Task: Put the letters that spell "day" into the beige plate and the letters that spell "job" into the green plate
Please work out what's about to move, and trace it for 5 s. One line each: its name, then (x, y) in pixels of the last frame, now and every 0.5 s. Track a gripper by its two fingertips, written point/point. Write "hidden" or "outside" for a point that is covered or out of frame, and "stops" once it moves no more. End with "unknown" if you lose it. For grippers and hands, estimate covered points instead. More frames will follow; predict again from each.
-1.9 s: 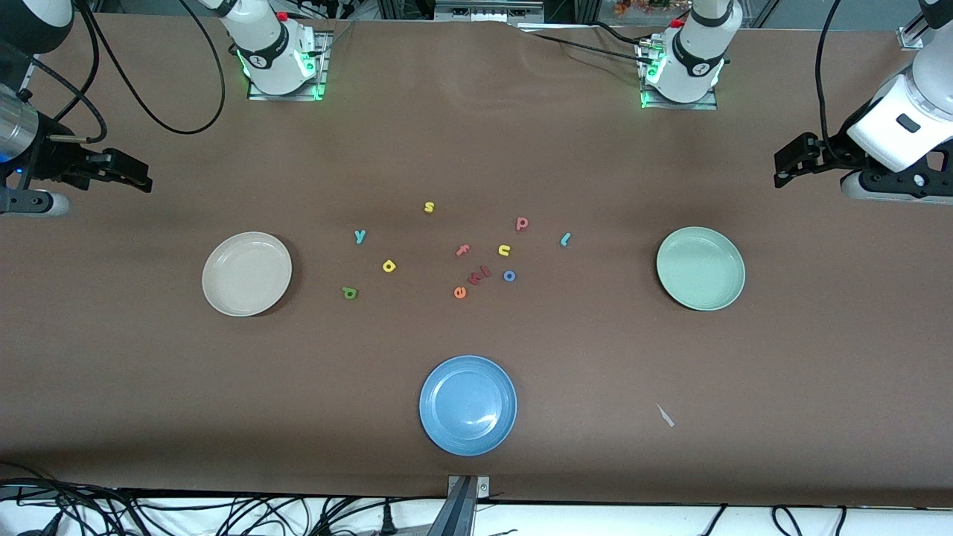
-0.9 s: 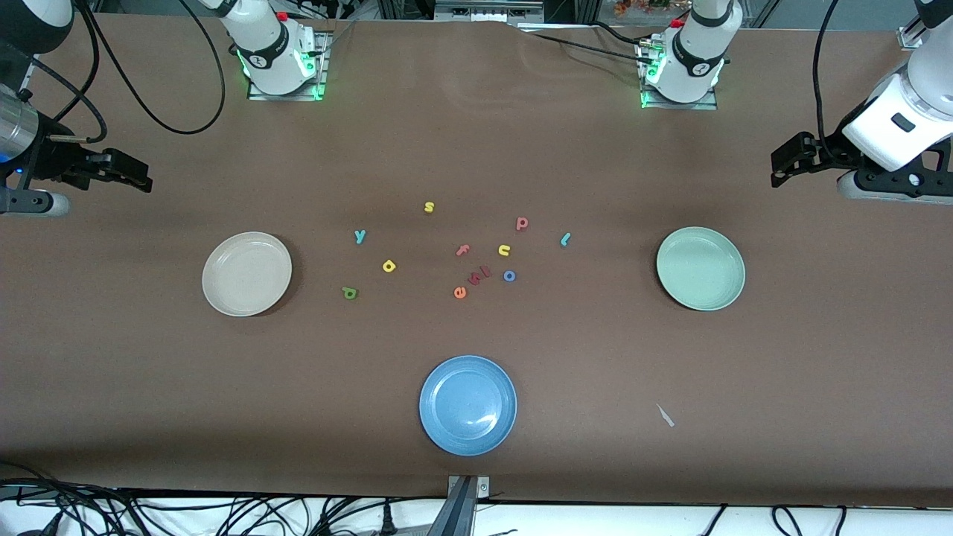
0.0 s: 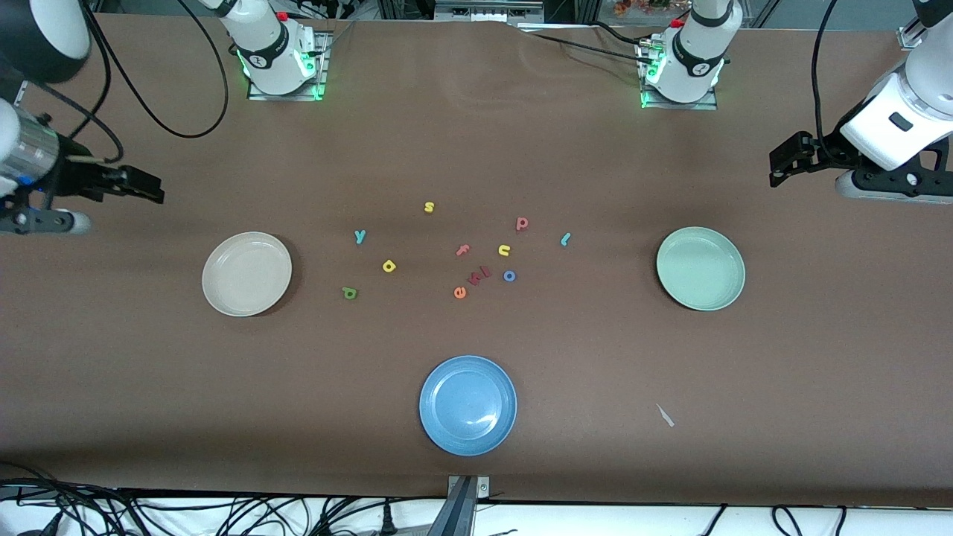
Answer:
teal letter y: (359, 235) (359, 235) (359, 235) (359, 235) (359, 235) (359, 235) (359, 235) hidden hidden hidden (261, 272)
robot's left gripper: (772, 182)/(832, 186) (756, 185)/(814, 192) (696, 172)/(751, 185) (604, 189)/(652, 203) (535, 205)/(579, 212) (513, 210)/(552, 217) (509, 216)/(539, 221) (507, 220)/(533, 224) (508, 219)/(531, 222) stops
robot's right gripper: (106, 196)/(160, 198) (170, 229)/(220, 227) (259, 244)/(301, 245) (316, 234)/(354, 235) (338, 232)/(373, 235) (345, 236)/(373, 239) (357, 239)/(366, 240) (355, 237)/(363, 238) (322, 249)/(329, 249) (257, 263)/(263, 263) (251, 270)/(283, 265)

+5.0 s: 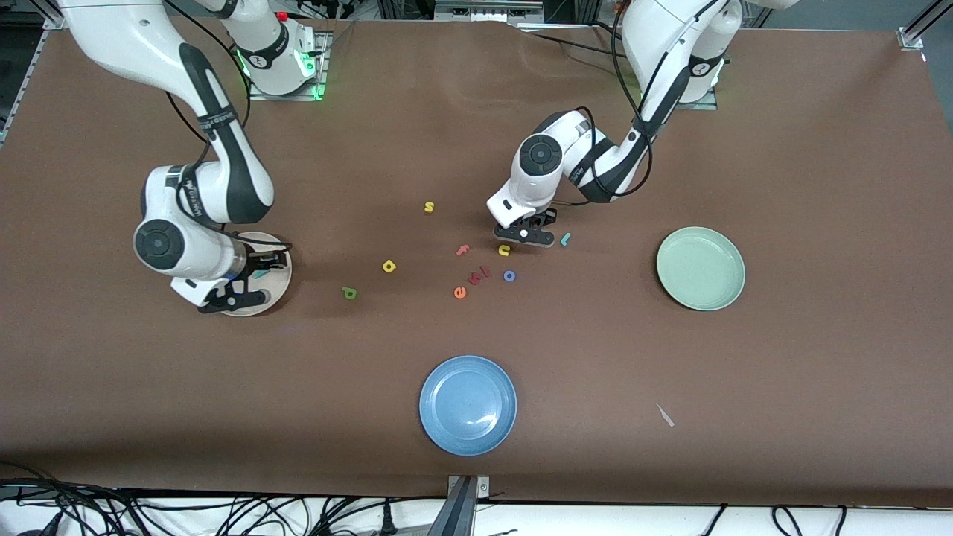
green letter a: (350, 293) (350, 293) (350, 293) hidden hidden hidden hidden hidden hidden (267, 286) (267, 286)
robot's left gripper: (515, 222)/(524, 224) (522, 218)/(531, 220) (549, 224)/(560, 225) (598, 241)/(609, 242) (657, 247)/(668, 251) (700, 250)/(709, 253) (686, 251)/(695, 254) (679, 244)/(710, 255) (630, 229)/(669, 241) (573, 222)/(611, 234) (558, 227)/(584, 236)
robot's right gripper: (250, 270)/(279, 265) (283, 278)/(320, 261) (304, 300)/(335, 273) (328, 306)/(353, 277) (336, 306)/(354, 282) (344, 301)/(353, 289) (341, 301)/(348, 291) (285, 290)/(295, 284) (257, 270)/(269, 266) (262, 273)/(300, 263) (332, 270)/(372, 265)

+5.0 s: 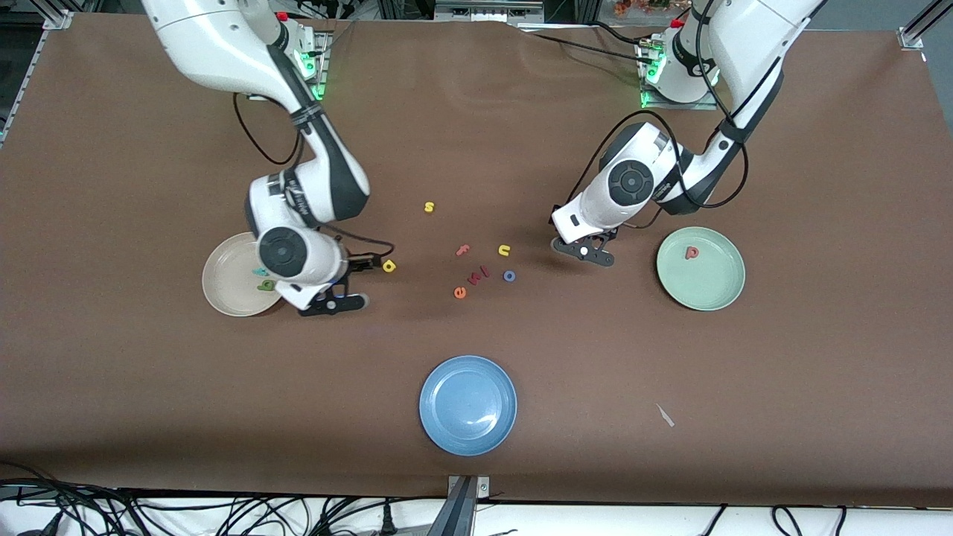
robot's left gripper: (557, 226)/(584, 235) (557, 231)/(579, 240) (556, 233)/(570, 239) (563, 237)/(565, 238) (580, 238)/(583, 239) (617, 246)/(620, 247) (659, 259)/(662, 260) (682, 267)/(685, 269) (670, 275)/(673, 277) (664, 268)/(685, 280) (645, 255)/(682, 274)
robot's right gripper: (327, 270)/(367, 265) (359, 270)/(396, 262) (371, 268)/(405, 259) (377, 268)/(401, 260) (380, 269)/(396, 263) (383, 269)/(394, 265) (334, 272)/(346, 269) (258, 263)/(270, 262) (228, 264)/(255, 265) (245, 259)/(287, 260) (244, 247)/(289, 249)

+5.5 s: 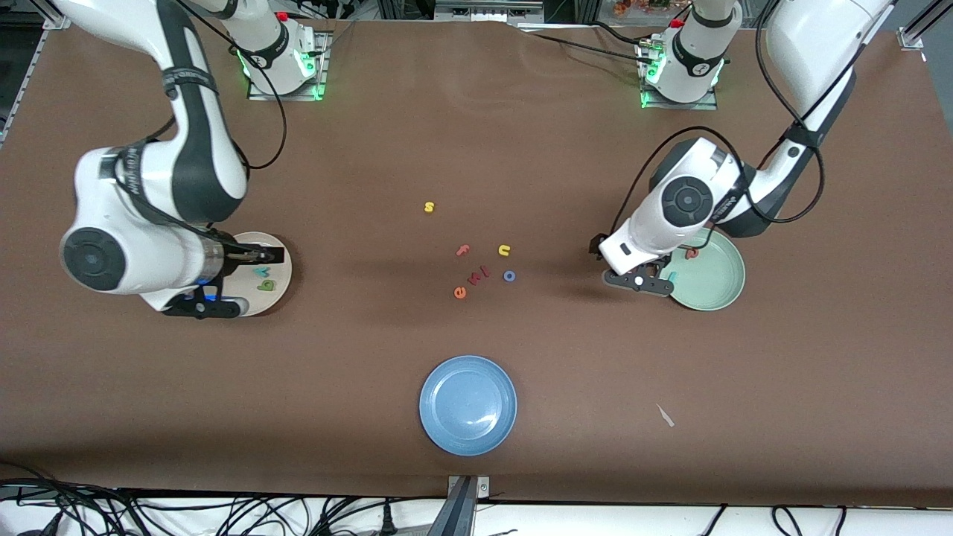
robot's left gripper: (599, 255)/(639, 263) (546, 268)/(586, 269) (502, 260)/(540, 258) (497, 265)/(534, 264) (496, 269)/(524, 268) (494, 271)/(521, 271) (494, 273)/(517, 273) (500, 275)/(510, 275) (516, 281)/(527, 281) (549, 274)/(560, 274) (595, 276)/(607, 277)
robot's right gripper: (232, 251)/(278, 253) (168, 240)/(221, 241) (124, 201)/(180, 204) (101, 179)/(159, 182) (79, 171)/(137, 176) (73, 173)/(132, 173) (76, 175)/(135, 175) stops

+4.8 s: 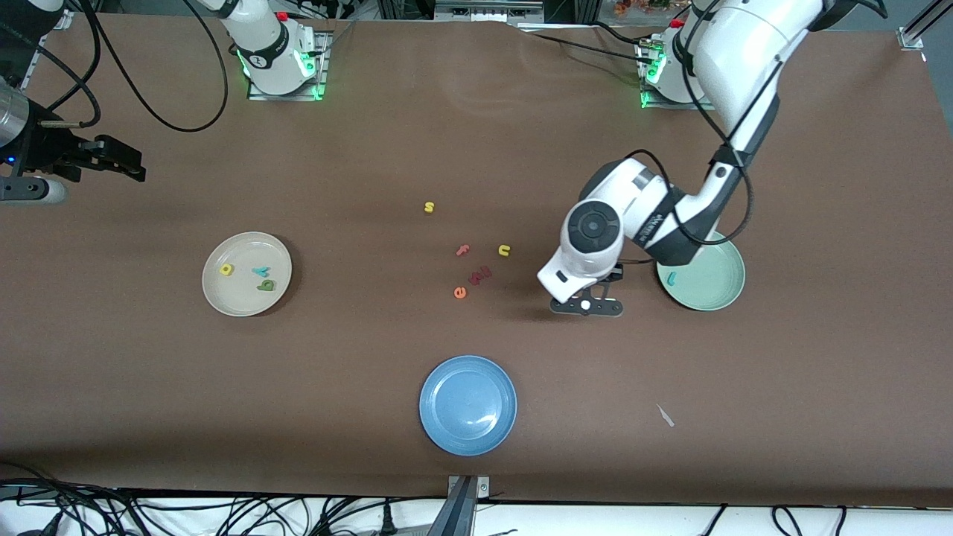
robot's left gripper: (577, 278)/(588, 278) (627, 274)/(639, 277) (685, 273)/(696, 278) (689, 270)/(698, 275) (696, 270)/(705, 275) (691, 267)/(711, 277) (675, 256)/(712, 274) (669, 245)/(714, 259) (703, 243)/(757, 251) (750, 222)/(808, 221) (763, 222)/(823, 221)

